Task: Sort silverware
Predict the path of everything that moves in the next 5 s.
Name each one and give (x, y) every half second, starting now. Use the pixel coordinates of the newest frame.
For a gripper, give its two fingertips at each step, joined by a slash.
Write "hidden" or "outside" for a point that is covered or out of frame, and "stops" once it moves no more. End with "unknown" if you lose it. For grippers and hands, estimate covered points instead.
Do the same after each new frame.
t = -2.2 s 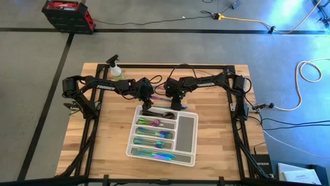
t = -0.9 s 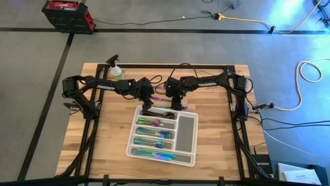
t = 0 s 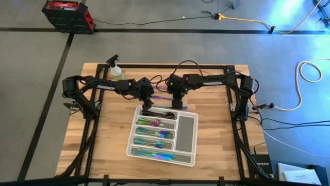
robot's left gripper: (152, 97)/(153, 103) (152, 97)/(153, 103) (152, 97)/(153, 103) (152, 97)/(153, 103) (152, 97)/(153, 103) (152, 97)/(154, 103) (157, 92)/(157, 95) (161, 93)/(161, 93) (163, 92)/(163, 92) (161, 97)/(161, 97) (161, 97)/(161, 97)
robot's right gripper: (173, 98)/(173, 97) (173, 103)/(174, 99) (175, 97)/(175, 97) (170, 99)/(171, 97) (172, 101)/(173, 100) (173, 95)/(173, 95) (171, 93)/(172, 92) (170, 94)/(170, 92) (176, 101)/(178, 93) (179, 102)/(180, 95) (177, 102)/(177, 95)

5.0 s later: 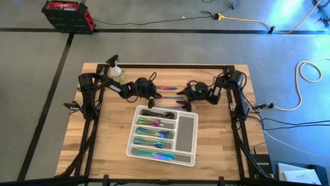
iridescent table knife: (168, 98) (168, 98) (168, 98) (168, 98) (167, 98) (167, 98) (167, 97) (166, 94) (165, 91) (166, 78) (169, 59)
robot's left gripper: (162, 97)/(162, 97) (160, 100)/(160, 100) (159, 100)/(159, 100) (160, 99)/(160, 99) (156, 100)/(156, 100) (156, 100)/(156, 100) (157, 98)/(157, 98) (160, 82)/(160, 84) (150, 61)/(152, 64) (142, 57)/(145, 60) (146, 69)/(151, 72)
robot's right gripper: (177, 102)/(177, 95) (176, 101)/(177, 95) (176, 101)/(177, 95) (176, 101)/(177, 96) (176, 101)/(177, 96) (176, 101)/(176, 97) (176, 101)/(176, 99) (176, 99)/(176, 97) (175, 94)/(175, 93) (179, 82)/(180, 81) (181, 65)/(181, 63)

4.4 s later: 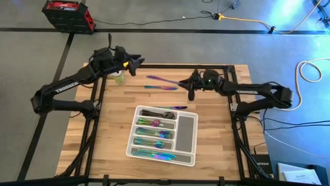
iridescent table knife: (166, 81) (169, 61) (169, 55) (169, 52) (170, 50) (171, 47) (173, 44) (172, 43) (172, 43) (171, 39) (169, 40)
robot's left gripper: (142, 56)/(145, 59) (145, 68)/(151, 72) (164, 64)/(167, 64) (171, 57)/(171, 55) (183, 51)/(184, 49) (182, 49)/(182, 47) (182, 48)/(182, 46) (181, 48)/(182, 46) (181, 47)/(181, 46) (180, 45)/(180, 45) (177, 46)/(177, 46)
robot's right gripper: (178, 85)/(179, 83) (180, 68)/(181, 66) (183, 55)/(184, 53) (184, 54)/(185, 52) (181, 56)/(182, 54) (184, 53)/(185, 51) (184, 51)/(186, 49) (184, 51)/(186, 49) (184, 51)/(186, 49) (185, 51)/(187, 48) (192, 51)/(197, 46)

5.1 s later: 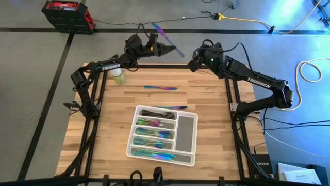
iridescent table knife: (168, 40) (160, 59) (152, 79) (150, 107) (148, 135) (151, 146) (153, 152) stops
robot's left gripper: (176, 48)/(176, 48) (172, 70)/(172, 70) (152, 90)/(152, 90) (136, 137)/(136, 137) (137, 135)/(137, 135) (139, 141)/(139, 141) (142, 150)/(142, 150) (143, 151)/(143, 151) (145, 150)/(144, 151) (143, 145)/(141, 148) (150, 98)/(149, 102)
robot's right gripper: (194, 52)/(199, 48) (201, 65)/(205, 61) (196, 73)/(200, 68) (195, 83)/(196, 77) (196, 91)/(197, 86) (199, 96)/(201, 91) (199, 96)/(201, 91) (199, 96)/(201, 91) (199, 96)/(201, 91) (199, 97)/(200, 92) (189, 97)/(190, 93)

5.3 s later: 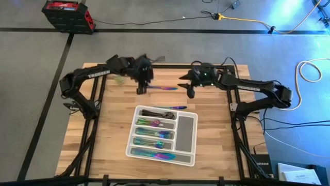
robot's left gripper: (149, 82)/(149, 85) (145, 81)/(145, 84) (152, 79)/(152, 82) (150, 65)/(151, 67) (147, 66)/(148, 68) (147, 75)/(148, 78) (146, 80)/(147, 82) (146, 81)/(147, 87) (147, 78)/(150, 84) (146, 72)/(150, 78) (133, 76)/(139, 80)
robot's right gripper: (179, 85)/(180, 80) (167, 85)/(168, 81) (170, 87)/(170, 87) (172, 88)/(172, 88) (168, 88)/(168, 88) (168, 89)/(168, 89) (168, 89)/(168, 89) stops

